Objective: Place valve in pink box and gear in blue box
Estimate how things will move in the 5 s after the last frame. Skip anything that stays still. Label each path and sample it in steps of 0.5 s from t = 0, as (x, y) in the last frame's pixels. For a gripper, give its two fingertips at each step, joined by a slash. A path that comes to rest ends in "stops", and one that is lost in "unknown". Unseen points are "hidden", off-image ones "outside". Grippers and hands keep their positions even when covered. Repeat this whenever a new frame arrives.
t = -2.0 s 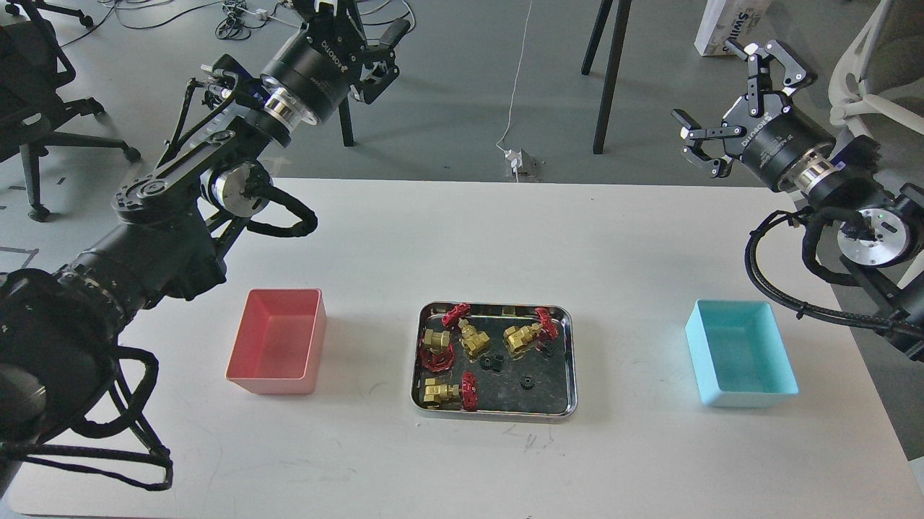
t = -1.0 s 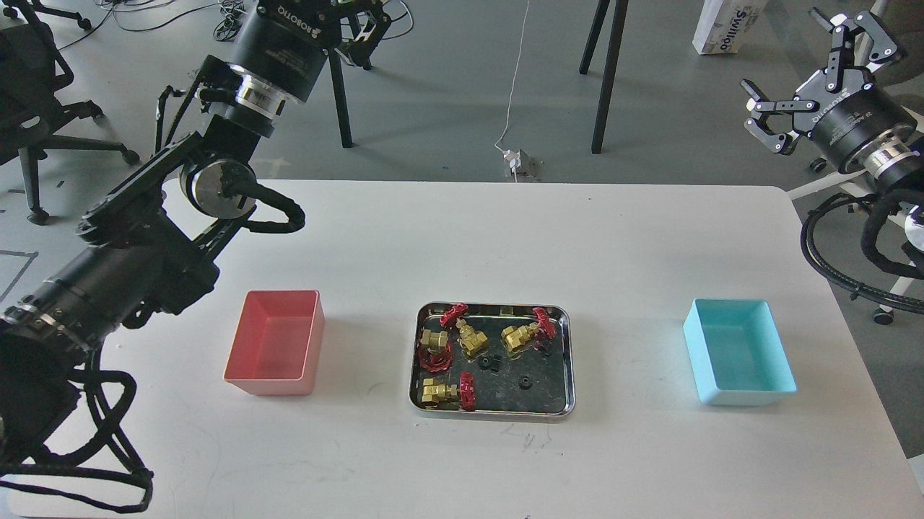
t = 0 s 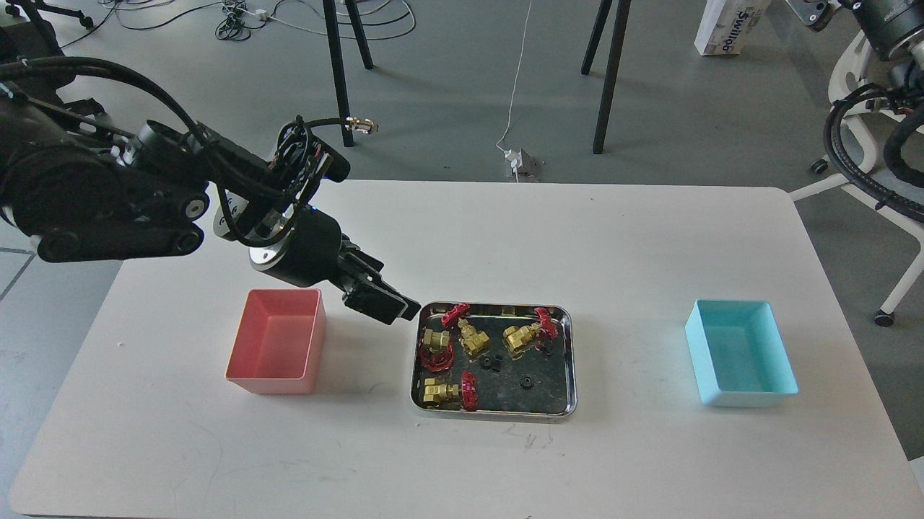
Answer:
brass valve with red handwheel: (436, 349) (436, 349) (436, 349) (436, 349) (438, 350) (440, 350) (442, 347) (427, 338) (370, 315) (313, 291) (279, 298)
robot's left gripper: (414, 294)/(377, 259) (443, 324)/(417, 279) (455, 329)/(429, 286) (448, 344)/(424, 306) (446, 341)/(426, 310) (443, 341)/(426, 314) (440, 336)/(432, 323) (441, 332)/(435, 323) (423, 284)/(416, 275) (303, 263)/(294, 255) (269, 284)/(260, 277)
robot's right gripper: outside outside outside outside outside/(757, 11) outside/(757, 21) outside/(756, 30) outside/(757, 37) outside outside outside

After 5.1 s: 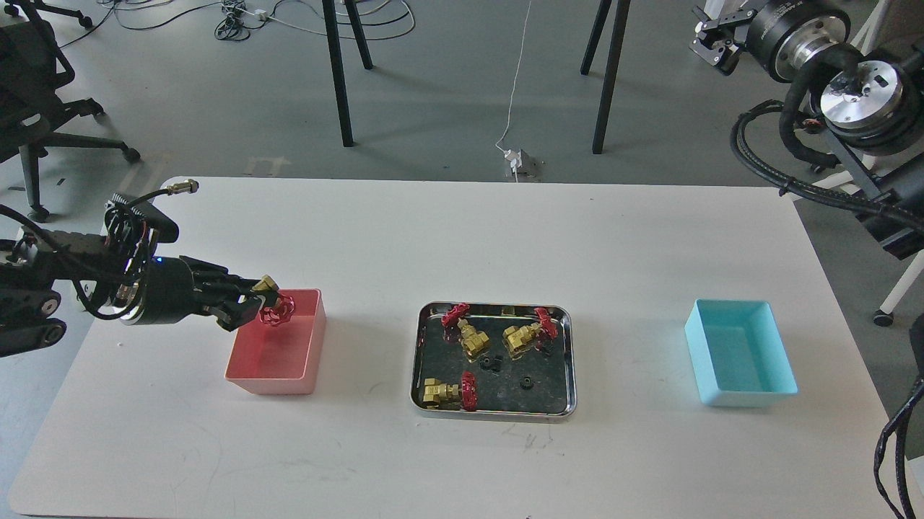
brass valve with red handwheel: (273, 301) (284, 320) (284, 332) (284, 332) (284, 332) (284, 332) (284, 332) (284, 332) (284, 332) hidden hidden
robot's left gripper: (267, 290)/(257, 283) (282, 313)/(270, 304) (305, 284)/(274, 263) (351, 35)/(355, 90) outside/(450, 63) (418, 28)/(462, 97) (428, 44)/(471, 112) (431, 56)/(473, 122) (428, 62)/(470, 128) (437, 73)/(477, 138) (438, 75)/(477, 140)
robot's right gripper: outside/(703, 5) outside/(703, 23) outside/(701, 37) (591, 37)/(612, 95) (541, 296)/(589, 267) (534, 379)/(559, 351) (514, 389)/(537, 364) (519, 387)/(540, 365) (514, 392)/(527, 378) (515, 391)/(526, 380) (519, 389)/(522, 386)

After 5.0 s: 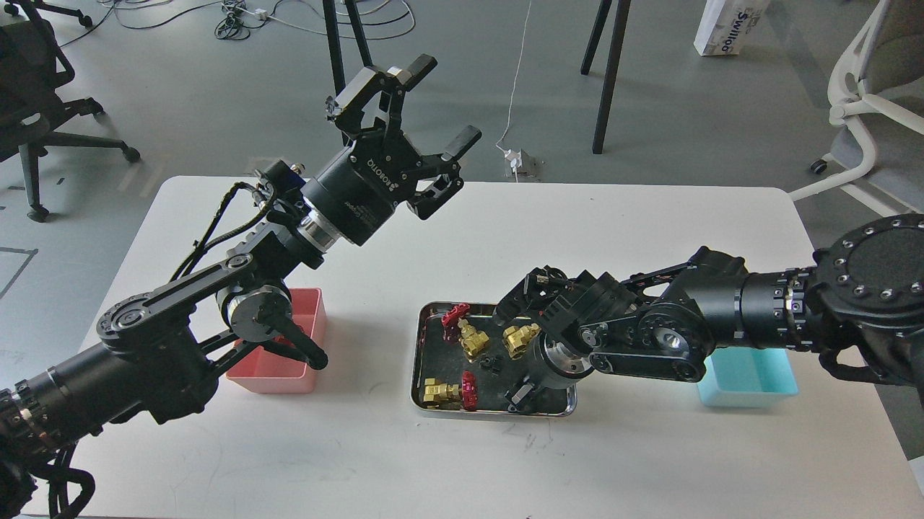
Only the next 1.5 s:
small black gear: hidden (591, 277) (757, 310) (742, 333)
robot's right gripper: (519, 389)/(522, 386) (600, 271)/(604, 269) (760, 308)/(767, 308) (719, 297)/(776, 293)

